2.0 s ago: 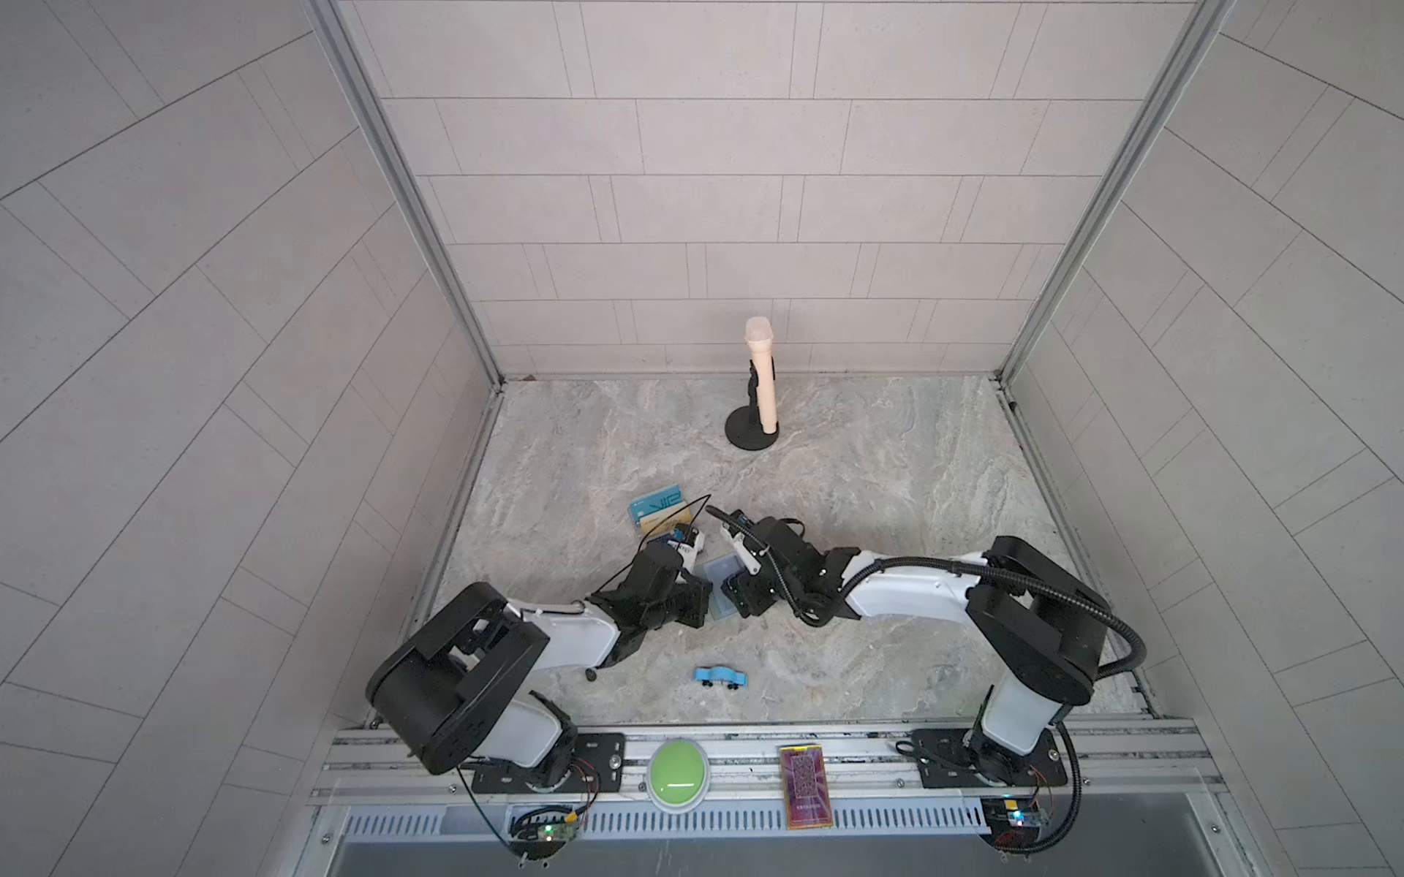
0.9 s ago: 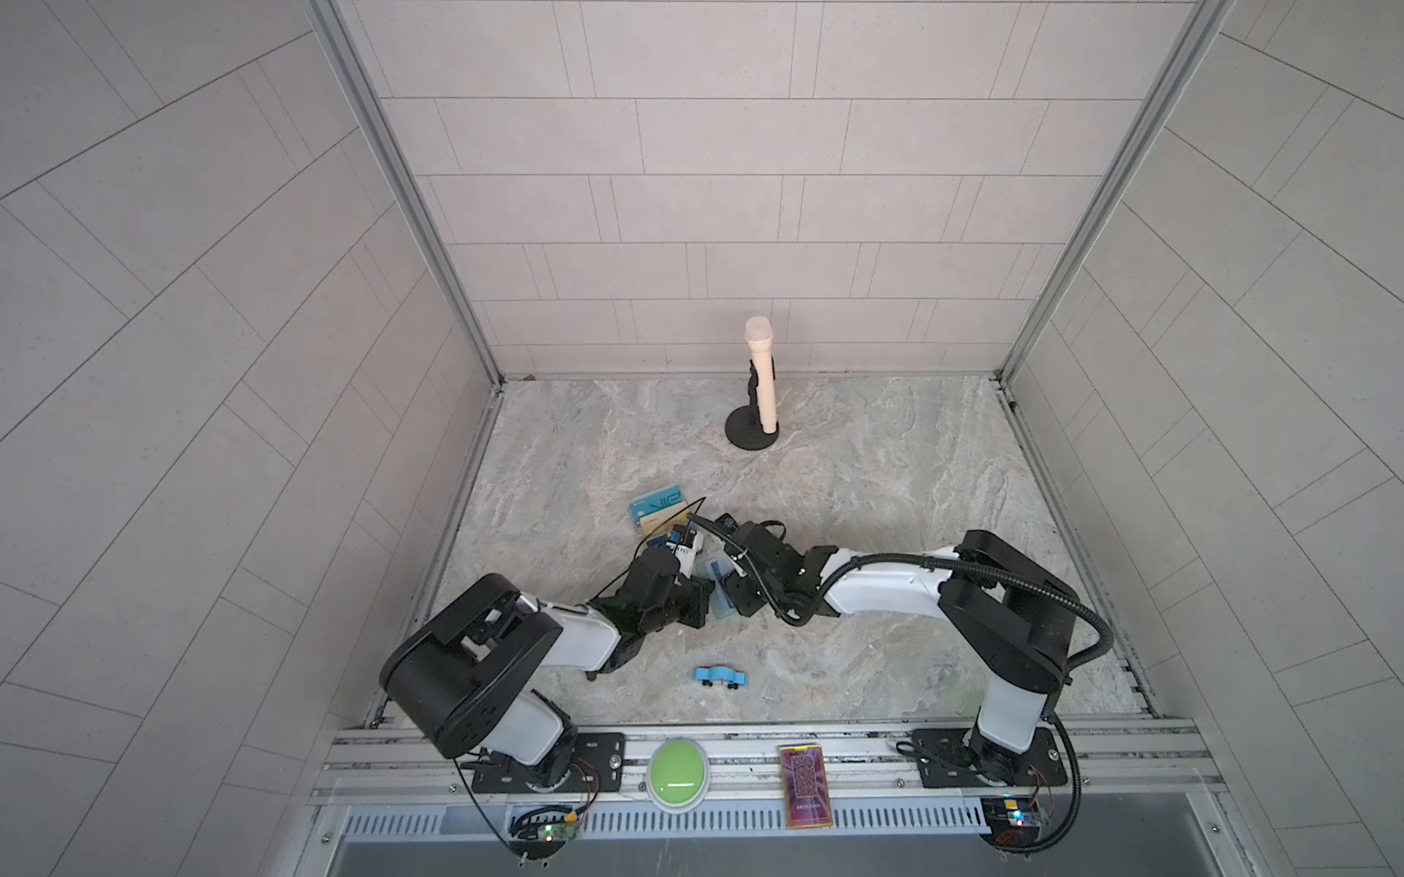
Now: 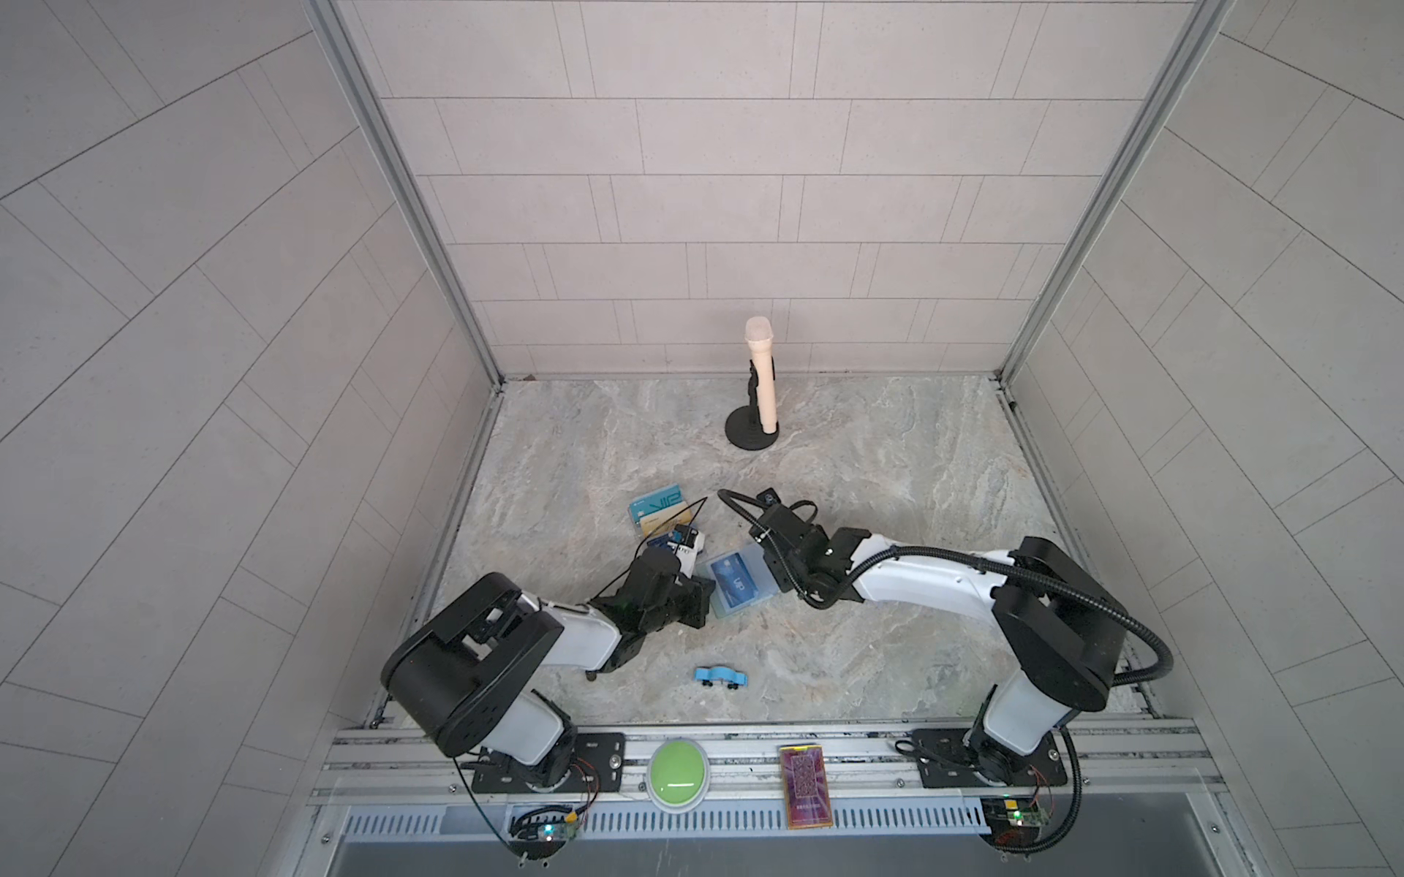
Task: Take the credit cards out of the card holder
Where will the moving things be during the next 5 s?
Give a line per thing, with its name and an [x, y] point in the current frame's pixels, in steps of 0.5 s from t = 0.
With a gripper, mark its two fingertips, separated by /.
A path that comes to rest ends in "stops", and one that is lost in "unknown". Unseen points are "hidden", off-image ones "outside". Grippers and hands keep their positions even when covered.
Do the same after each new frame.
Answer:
right gripper: [763, 561]/[770, 577] [759, 548]/[772, 572] [722, 588]/[731, 603] [724, 583]/[733, 599] [735, 574]/[741, 590] [750, 568]/[759, 585] [766, 558]/[775, 577] [755, 551]/[765, 571] [741, 572]/[744, 582] [735, 570]/[738, 579] [728, 570]/[732, 577]

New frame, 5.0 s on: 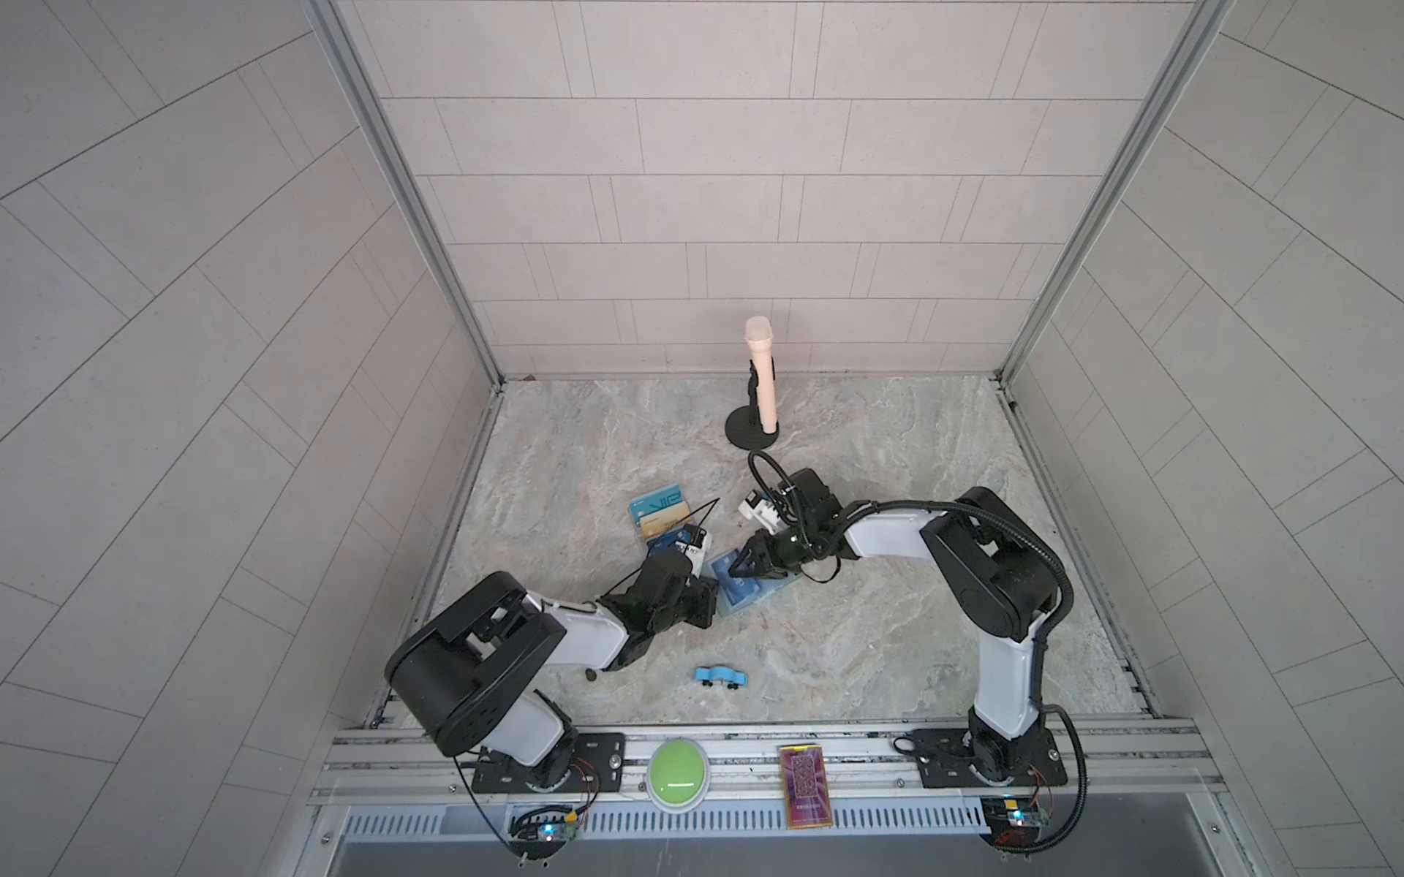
blue credit card: [735, 579] [735, 579] [739, 577] [747, 571] [755, 565] [771, 561] [780, 555] [771, 559] [761, 568] stops
left gripper: [717, 592]/[713, 612] [717, 592]/[713, 612] [717, 592]/[713, 612] [718, 592]/[713, 612] [721, 592]/[715, 612] [726, 600]/[719, 620] [728, 586]/[717, 608] [730, 575]/[726, 585] [735, 574]/[746, 591] [740, 571]/[744, 580] [740, 567]/[742, 574]
right gripper: [728, 570]/[733, 577] [724, 572]/[728, 579] [733, 566]/[735, 572] [741, 563]/[743, 569] [752, 558]/[754, 565] [769, 555]/[771, 561] [778, 551]/[780, 557] [769, 554]/[771, 561] [759, 564]/[761, 570] stops

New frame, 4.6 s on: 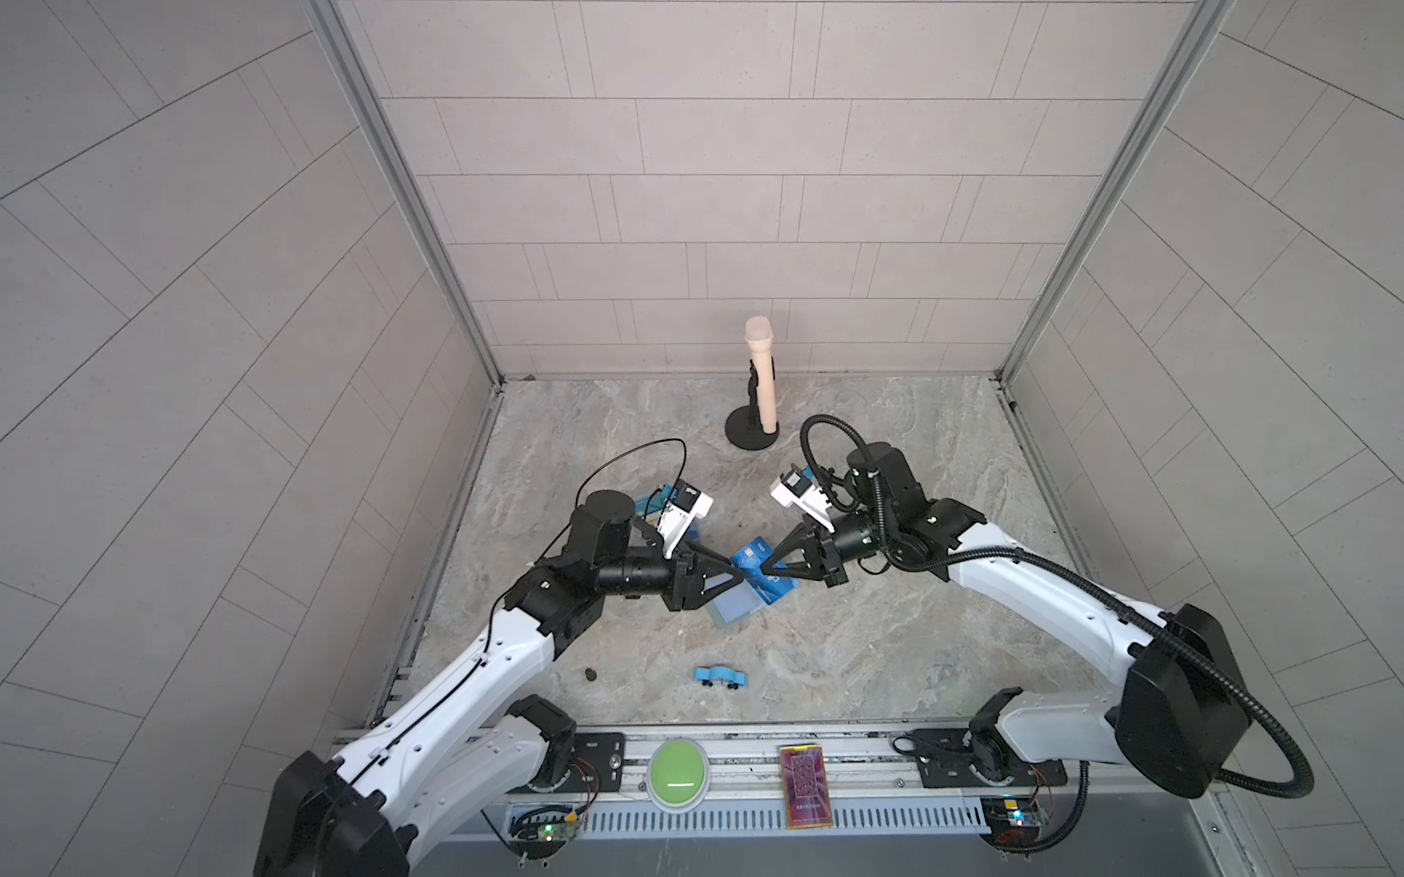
blue credit card: [763, 570] [759, 574] [755, 574] [746, 518] [742, 487] [740, 479] [743, 488] [752, 528] [746, 555] [729, 566] [716, 568]
left gripper: [741, 570]/[744, 577] [740, 566]/[741, 573] [739, 562]/[739, 569] [727, 516]/[725, 522] [719, 487]/[717, 493] [716, 479]/[713, 485] [723, 498]/[721, 504] [716, 521]/[714, 529] [712, 544]/[710, 553] [713, 564]/[713, 573] [715, 566]/[712, 574]
right gripper: [759, 566]/[761, 572] [755, 570]/[757, 576] [752, 571]/[755, 579] [763, 530]/[756, 544] [753, 500]/[748, 510] [749, 496]/[744, 503] [755, 505]/[750, 512] [768, 540]/[765, 548] [765, 562]/[762, 571] [749, 570]/[747, 579] [736, 571]/[736, 580]

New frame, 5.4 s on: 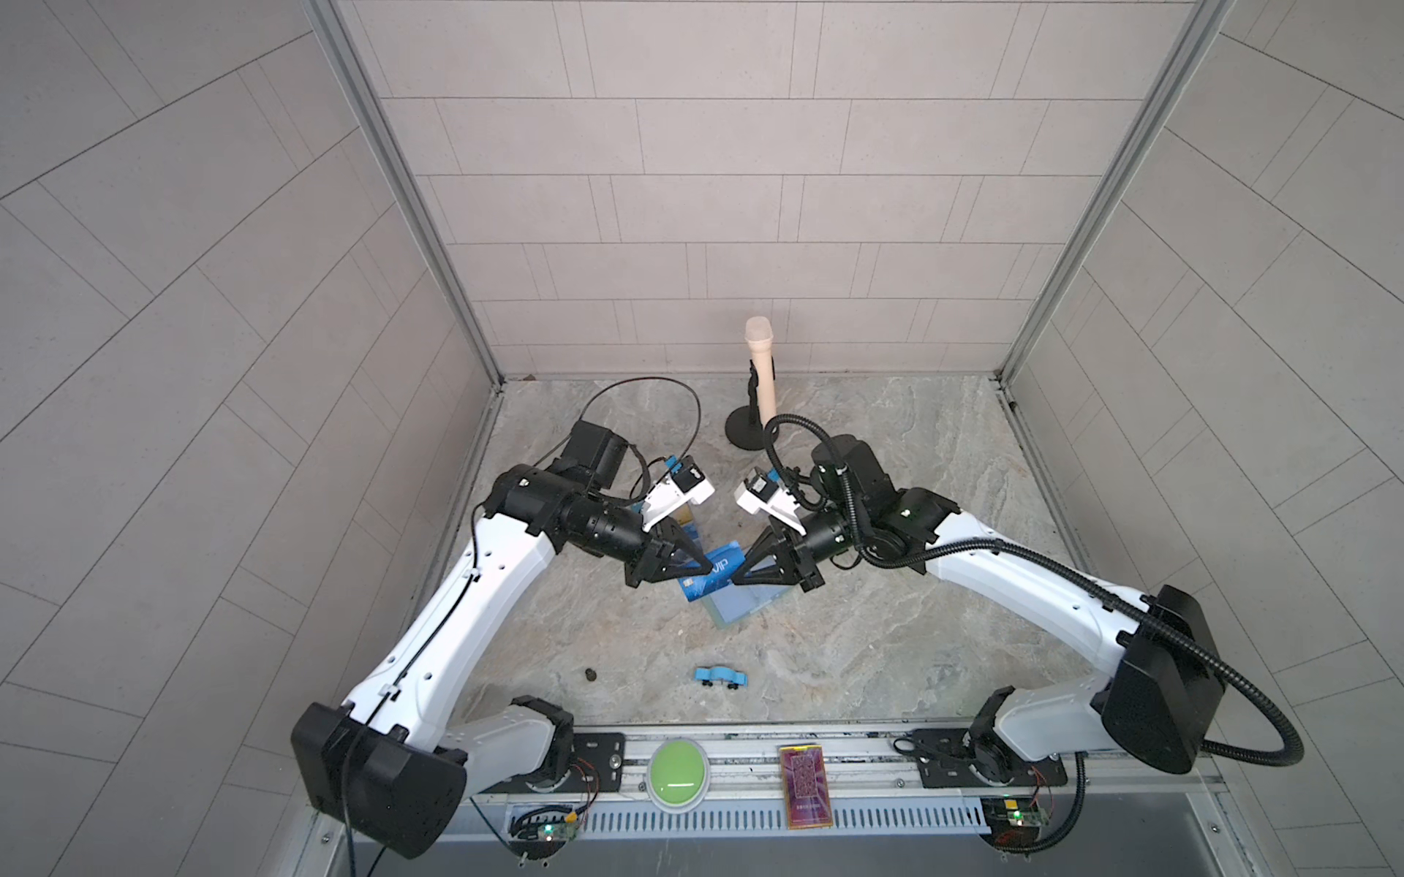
blue credit card: [711, 570] [698, 556] [686, 542] [676, 524] [676, 529] [673, 534] stops
left gripper: [713, 563]/[711, 572] [702, 550]/[697, 559] [690, 535]/[683, 544] [680, 517]/[673, 523] [680, 520]/[673, 527] [676, 527]/[669, 534] [671, 532]/[664, 538] [671, 535]/[665, 541] [675, 537]/[667, 544] [673, 524]/[659, 539] [653, 498]/[626, 520]
right gripper: [731, 574]/[733, 583] [769, 547]/[759, 567] [806, 522]/[788, 553] [816, 518]/[837, 557] [831, 509]/[849, 553] [831, 509]/[849, 553] [831, 509]/[849, 553] [831, 509]/[849, 553] [831, 509]/[848, 553] [833, 509]/[857, 544] [851, 504]/[896, 517]

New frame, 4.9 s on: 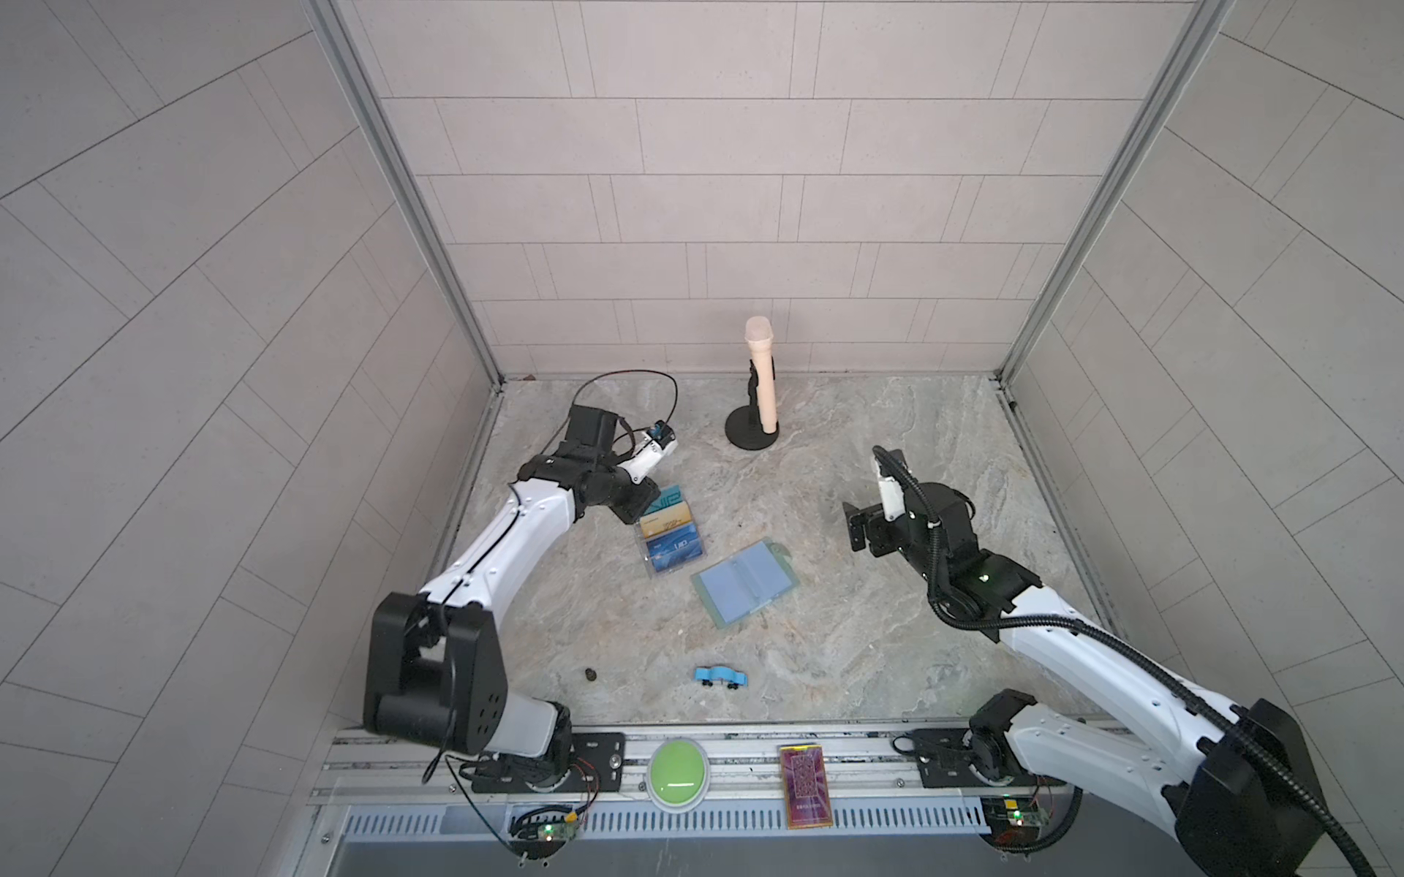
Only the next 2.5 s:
left gripper: [658, 496]/[638, 520] [637, 504]/[592, 521] [616, 512]/[545, 523] [609, 510]/[529, 519] [611, 501]/[532, 510] [613, 492]/[536, 501]
right gripper: [845, 504]/[884, 520] [869, 502]/[927, 511] [894, 501]/[970, 503] [903, 499]/[986, 500] stops

